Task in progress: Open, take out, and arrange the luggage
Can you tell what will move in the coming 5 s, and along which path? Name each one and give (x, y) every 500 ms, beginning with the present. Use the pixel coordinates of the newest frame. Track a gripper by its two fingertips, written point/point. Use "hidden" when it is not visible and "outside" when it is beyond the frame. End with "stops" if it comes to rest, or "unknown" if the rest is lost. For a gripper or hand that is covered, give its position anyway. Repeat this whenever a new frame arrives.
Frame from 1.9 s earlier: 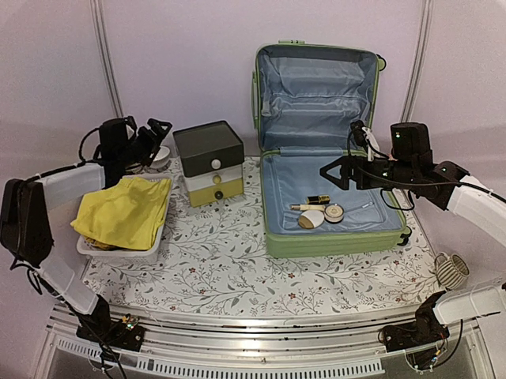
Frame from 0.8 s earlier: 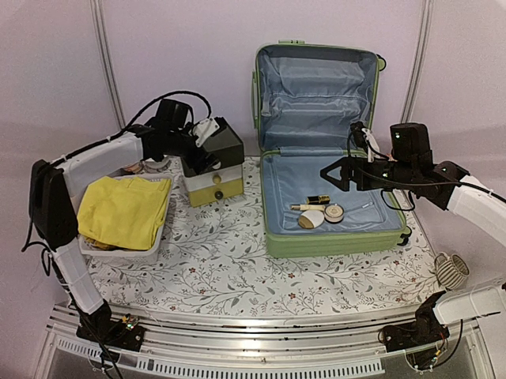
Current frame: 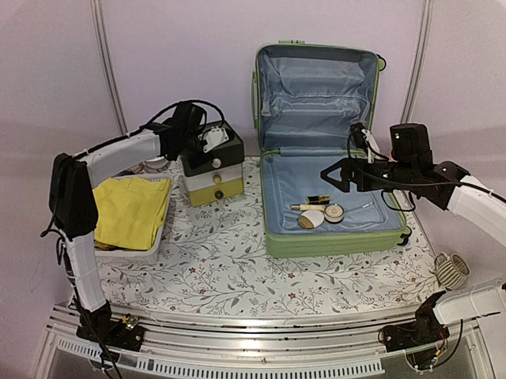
robot's left gripper: (204, 149)/(209, 160) (206, 149)/(208, 155) (203, 148)/(204, 151) (202, 148)/(203, 150) (201, 148)/(202, 150) (204, 147)/(205, 149) (206, 148)/(206, 150) (206, 148)/(208, 153) (204, 135)/(212, 157) (199, 134)/(206, 153) (192, 151)/(195, 161)

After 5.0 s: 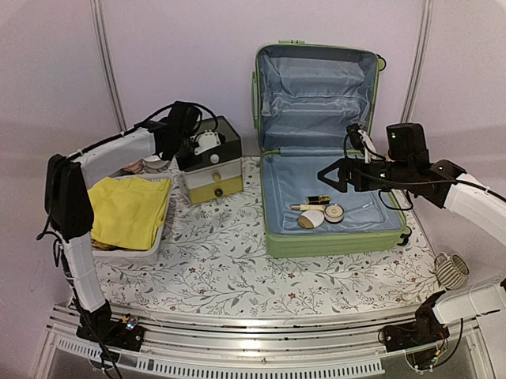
robot's left gripper: (192, 151)/(195, 161) (190, 151)/(191, 153) (189, 149)/(189, 149) (187, 142)/(191, 158) (181, 115)/(199, 141) (166, 105)/(197, 109) (157, 141)/(182, 130) (168, 151)/(183, 143) (177, 150)/(177, 150) (177, 150)/(177, 150) (168, 154)/(185, 147)

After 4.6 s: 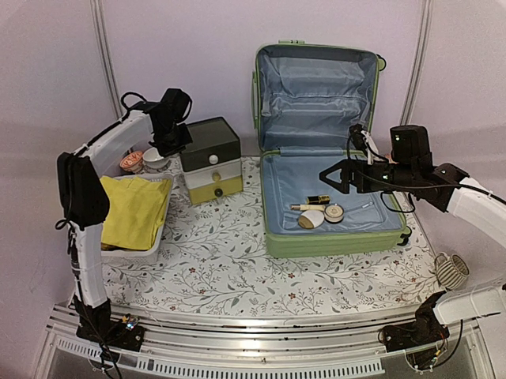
three-drawer organizer: (208, 159) (208, 159) (208, 159) (208, 159) (208, 159) (208, 159) (209, 159) (212, 161) (217, 163) (221, 164) (222, 164)
robot's left gripper: (177, 150)/(178, 150) (168, 153)/(185, 146) (139, 137)/(155, 126) (158, 145)/(159, 143) (172, 146)/(172, 146) (182, 150)/(182, 150) (182, 158)/(182, 158) (184, 162)/(184, 162) (188, 165)/(188, 165) stops
robot's right gripper: (320, 176)/(340, 177) (321, 176)/(340, 176) (317, 178)/(336, 178) (315, 176)/(333, 178) (314, 177)/(332, 179) (314, 177)/(333, 180) (313, 178)/(332, 181) (309, 179)/(328, 182) (287, 175)/(305, 178) (263, 154)/(282, 158) (251, 136)/(267, 143)

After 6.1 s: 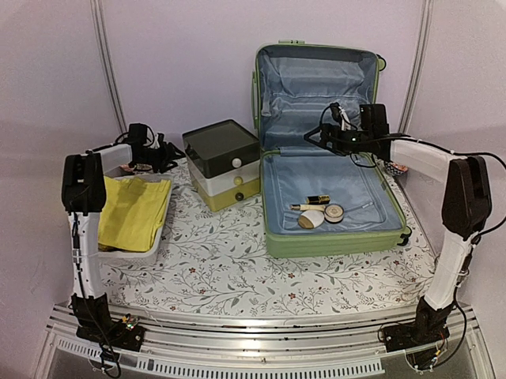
white bottle with brown cap: (311, 219) (311, 219) (311, 219) (311, 219) (311, 218) (311, 218) (311, 218) (302, 219) (284, 219) (272, 217) (279, 221)
beige cosmetic tube: (308, 208) (308, 208) (308, 208) (308, 207) (308, 206) (307, 206) (306, 206) (303, 206) (297, 204) stops
round powder compact: (334, 213) (334, 213) (334, 213) (334, 212) (334, 212) (333, 212) hidden hidden (323, 201) (317, 201) (313, 203)
black and gold lipstick: (318, 200) (318, 200) (318, 200) (318, 199) (318, 198) (317, 199) (315, 199) hidden hidden (307, 191) (307, 192)
robot's left gripper: (178, 164)/(185, 155) (163, 155)/(177, 142) (145, 145)/(159, 132) (137, 149)/(152, 136) (132, 152)/(148, 139) (132, 151)/(148, 139) (135, 153)/(151, 140) (138, 156)/(153, 143) (145, 157)/(159, 144) (150, 155)/(164, 144) (168, 163)/(184, 151)
robot's right gripper: (305, 137)/(319, 144) (317, 147)/(335, 152) (318, 163)/(336, 172) (303, 160)/(319, 170) (290, 158)/(306, 167) (288, 160)/(301, 170) (289, 150)/(295, 160) (288, 151)/(291, 161) (281, 150)/(283, 160) (270, 146)/(271, 157) (279, 154)/(283, 171)

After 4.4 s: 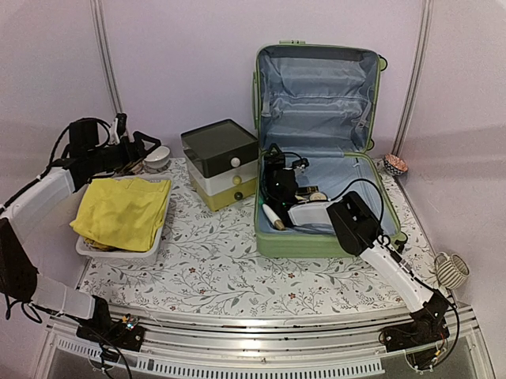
white bottle with brown cap: (273, 216) (271, 218) (302, 230) (308, 228) (312, 227) stops
black and gold lipstick: (308, 190) (307, 192) hidden hidden (330, 199) stops
robot's left gripper: (146, 155)/(160, 143) (163, 163)/(178, 151) (178, 168)/(196, 155) (180, 163)/(200, 149) (177, 152)/(199, 141) (174, 153)/(196, 143) (169, 152)/(190, 142) (151, 145)/(173, 134) (140, 163)/(162, 152) (139, 163)/(161, 153) (144, 159)/(164, 149)
robot's right gripper: (272, 146)/(272, 156) (275, 149)/(277, 167) (298, 160)/(310, 172) (286, 151)/(301, 154) (289, 158)/(302, 161) (288, 158)/(301, 162) (288, 160)/(301, 165) (291, 156)/(309, 160) (288, 146)/(311, 144) (281, 127)/(306, 121) (273, 129)/(297, 119)

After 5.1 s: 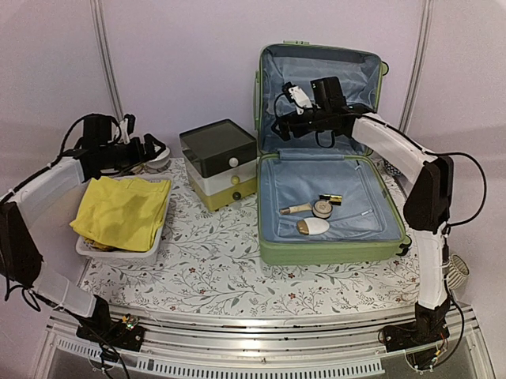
robot's left gripper: (144, 157)/(164, 147) (148, 151)/(167, 142) (159, 146)/(175, 137) (170, 144)/(183, 134) (173, 137)/(183, 128) (184, 140)/(191, 132) (189, 138)/(193, 132) stops
robot's right gripper: (272, 129)/(296, 119) (275, 126)/(285, 122) (269, 137)/(269, 136) (259, 144)/(259, 144) (260, 136)/(260, 136) (256, 144)/(256, 144) (255, 147)/(255, 147) (255, 148)/(255, 147) (255, 145)/(255, 144) (255, 146)/(255, 146) (251, 152)/(251, 152)

